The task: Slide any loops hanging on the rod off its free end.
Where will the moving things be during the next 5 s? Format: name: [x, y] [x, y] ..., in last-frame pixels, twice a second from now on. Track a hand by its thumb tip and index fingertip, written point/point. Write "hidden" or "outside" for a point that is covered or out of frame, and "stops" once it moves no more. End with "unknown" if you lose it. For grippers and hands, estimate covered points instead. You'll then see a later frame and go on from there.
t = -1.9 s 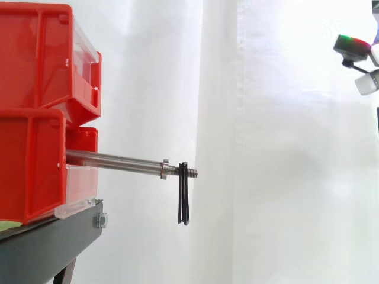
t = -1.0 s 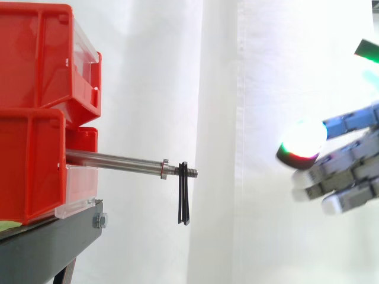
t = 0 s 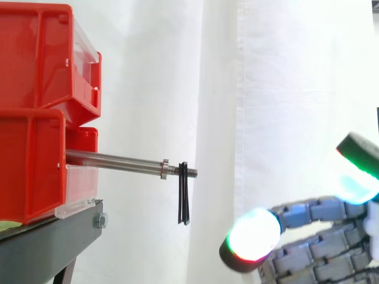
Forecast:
black rubber loop: [186, 193] [186, 193] [186, 193] [186, 193] [186, 193] [186, 193] [186, 193] [186, 193] [189, 192] [192, 190] [194, 187]
robot hand with glowing fingertips: [335, 165]/[235, 243] [290, 196]/[196, 261] [244, 227]/[156, 280] [231, 221]/[135, 276] [222, 202]/[126, 258] [211, 192]/[122, 251] [205, 186]/[124, 246] [202, 193]/[135, 247] [192, 211]/[161, 245] [192, 206]/[162, 243] [193, 190]/[161, 236]

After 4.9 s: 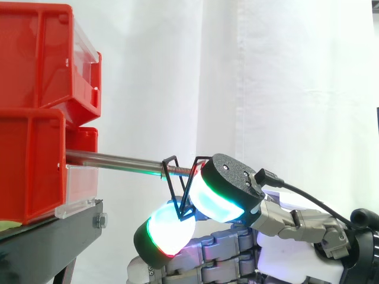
black rubber loop: [177, 188] [178, 188] [180, 189] [179, 187] [177, 180] [181, 175] [198, 184] [214, 202] [224, 215] hidden hidden
black rubber loop: [179, 188] [180, 186] [182, 185] [181, 184] [176, 176] [178, 170] [198, 181] [229, 178] [252, 165] [240, 166] [216, 186]
black rubber loop: [194, 187] [191, 188] [188, 189] [186, 187] [184, 179] [189, 172] [209, 179] [238, 170] [257, 151] [257, 137] [263, 129]
threaded steel rod: [130, 164] [130, 164] [130, 164] [129, 164] [128, 163] [129, 164] [133, 171] [134, 173] stops
robot hand with glowing fingertips: [193, 191]/[159, 235] [192, 190]/[168, 236] [190, 189]/[176, 237] [189, 188]/[177, 235] [186, 176]/[175, 223] [193, 161]/[184, 207] [218, 164]/[211, 211] [246, 152]/[244, 197] [265, 133]/[264, 176] [264, 127]/[256, 165] [262, 131]/[245, 161]

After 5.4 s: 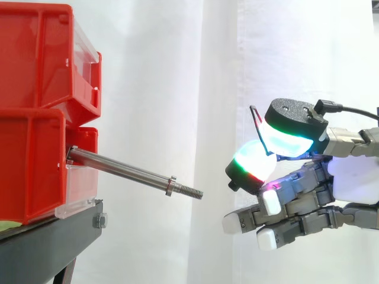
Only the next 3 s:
black rubber loop: [262, 131] [258, 140] [256, 150] [260, 164] [261, 167] stops
robot hand with glowing fingertips: [263, 132]/[246, 163] [262, 135]/[248, 167] [261, 141]/[251, 174] [265, 152]/[257, 187] [266, 156]/[258, 191] stops

